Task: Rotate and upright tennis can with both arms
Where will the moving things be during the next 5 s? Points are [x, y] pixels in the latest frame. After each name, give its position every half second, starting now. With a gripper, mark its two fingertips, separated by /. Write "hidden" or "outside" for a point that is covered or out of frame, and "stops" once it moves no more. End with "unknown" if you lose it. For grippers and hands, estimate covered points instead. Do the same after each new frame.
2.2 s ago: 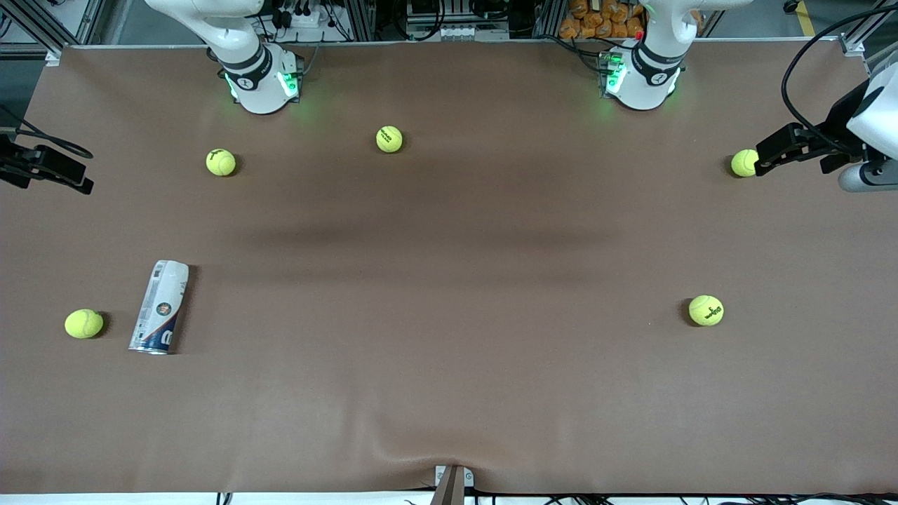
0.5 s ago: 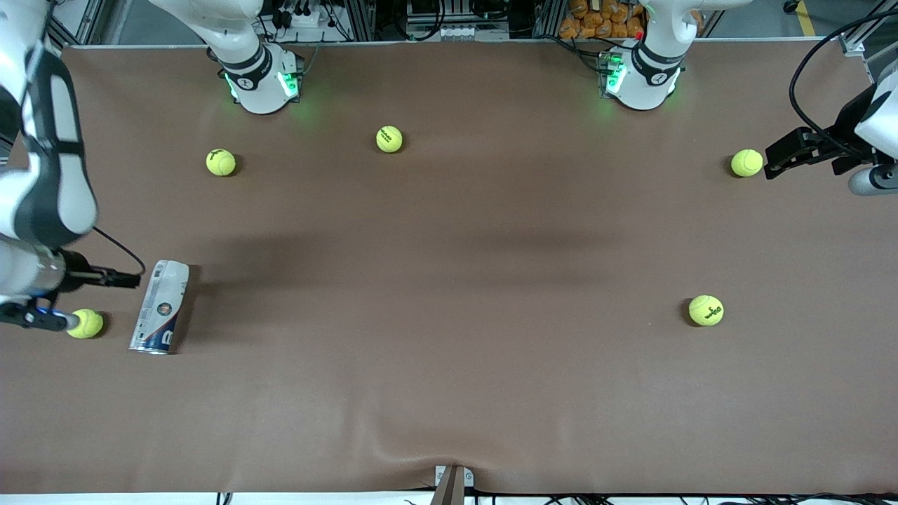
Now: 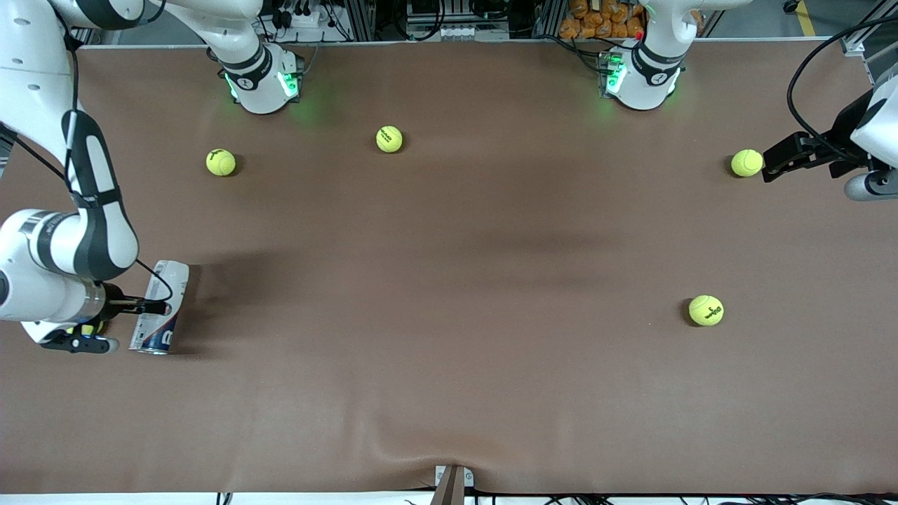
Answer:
white and blue tennis ball can: [160, 307] [160, 307] [161, 308] [160, 312] [196, 320] [260, 322] [400, 285] [452, 255] [459, 264] stops
robot's left gripper: [767, 177]/[828, 173] [765, 179]/[827, 174] [765, 179]/[827, 174] [765, 179]/[827, 174] [765, 179]/[827, 174] [763, 180]/[823, 175] [763, 180]/[824, 175] [768, 181]/[829, 176] [769, 181]/[830, 176] [733, 186]/[789, 186] [620, 236]/[656, 238]
robot's right gripper: [121, 304]/[160, 308] [140, 300]/[176, 301] [151, 296]/[185, 298] [157, 301]/[180, 301] [138, 317]/[165, 307] [247, 328]/[267, 305] [385, 297]/[390, 271] [445, 270]/[445, 244] [452, 271]/[452, 236] [389, 235]/[407, 194] [226, 329]/[273, 295]

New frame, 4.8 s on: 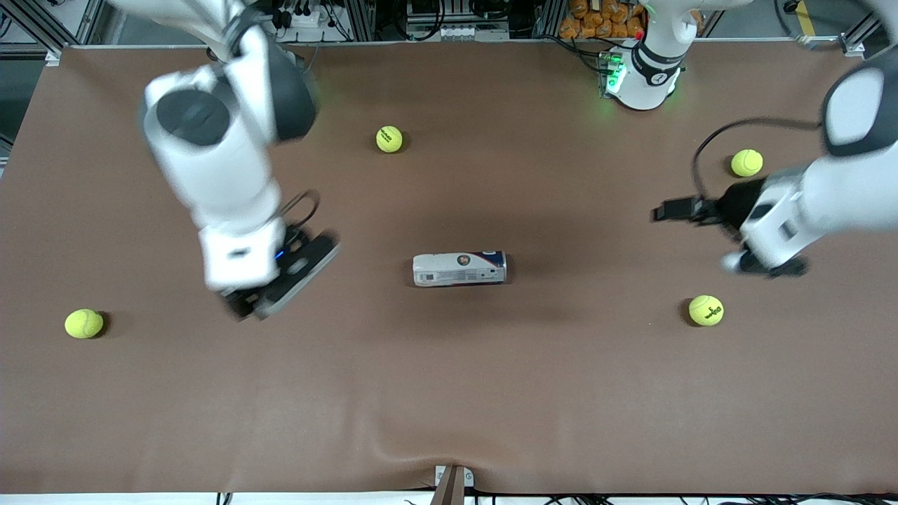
white and blue tennis ball can: [460, 268] [460, 268] [460, 268] [460, 268] [460, 268] [460, 268] [458, 272] [461, 279] [479, 276] [492, 267] [492, 253]
robot's left gripper: [654, 216]/[695, 220] [549, 263]/[578, 260] [512, 266]/[532, 257] [510, 271]/[521, 263] [506, 275]/[513, 268] [499, 277]/[503, 270] [490, 275]/[492, 272] [494, 292]/[494, 291] [508, 284]/[509, 283] [515, 277]/[517, 276] [499, 255]/[501, 255]
robot's right gripper: [263, 312]/[303, 272] [203, 323]/[252, 301] [173, 266]/[223, 259] [100, 208]/[158, 206] [24, 160]/[85, 164] [27, 151]/[88, 153] [32, 147]/[88, 144] [17, 149]/[73, 149] [19, 159]/[75, 159] [40, 161]/[96, 158] [40, 162]/[96, 158]

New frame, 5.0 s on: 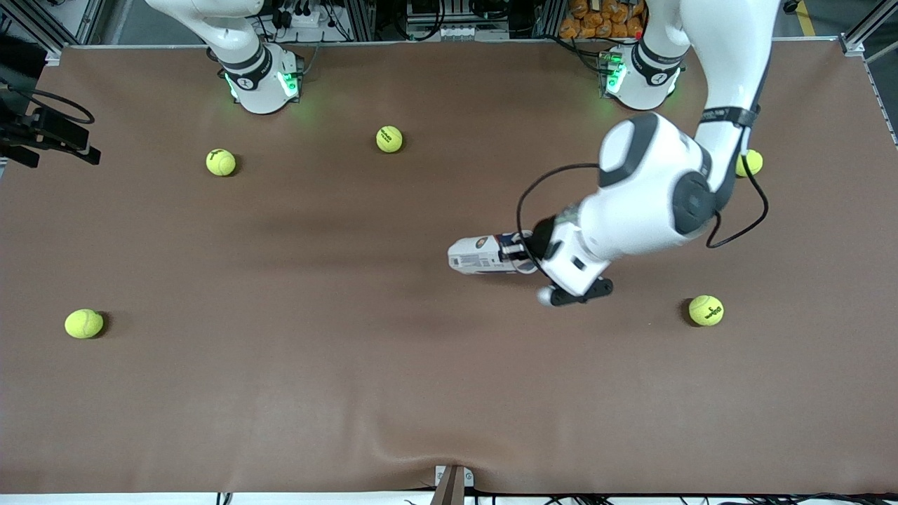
white and blue tennis ball can: [492, 254] [470, 223] [466, 216] [464, 210] stops
robot's left gripper: [500, 256]/[501, 255] [464, 216]/[466, 216] [449, 206]/[451, 205] [442, 204]/[444, 203] [436, 207]/[448, 203] [418, 205]/[457, 191] [441, 176]/[484, 157] [537, 182]/[589, 162] [654, 189]/[713, 176] [730, 196]/[789, 189] [748, 198]/[805, 191]

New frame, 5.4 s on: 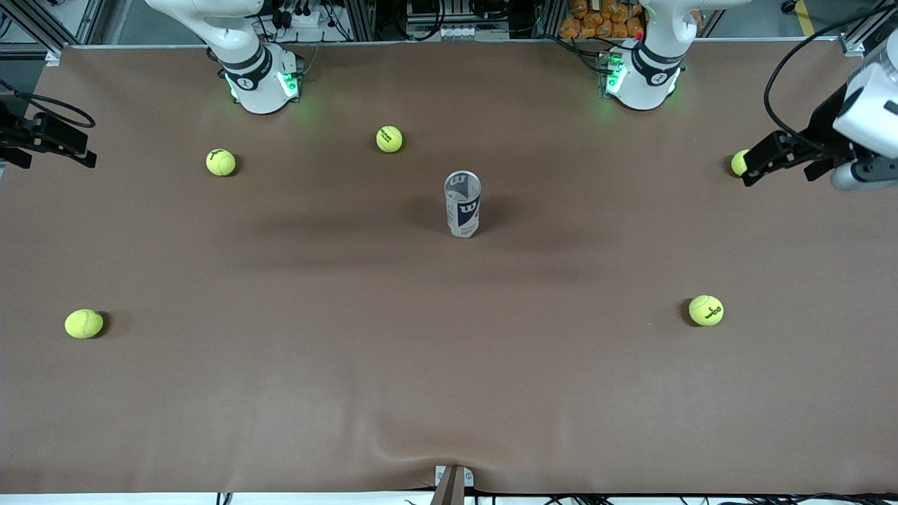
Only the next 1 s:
robot's left gripper: [747, 182]/[804, 176] [754, 172]/[813, 168] [760, 173]/[821, 169]

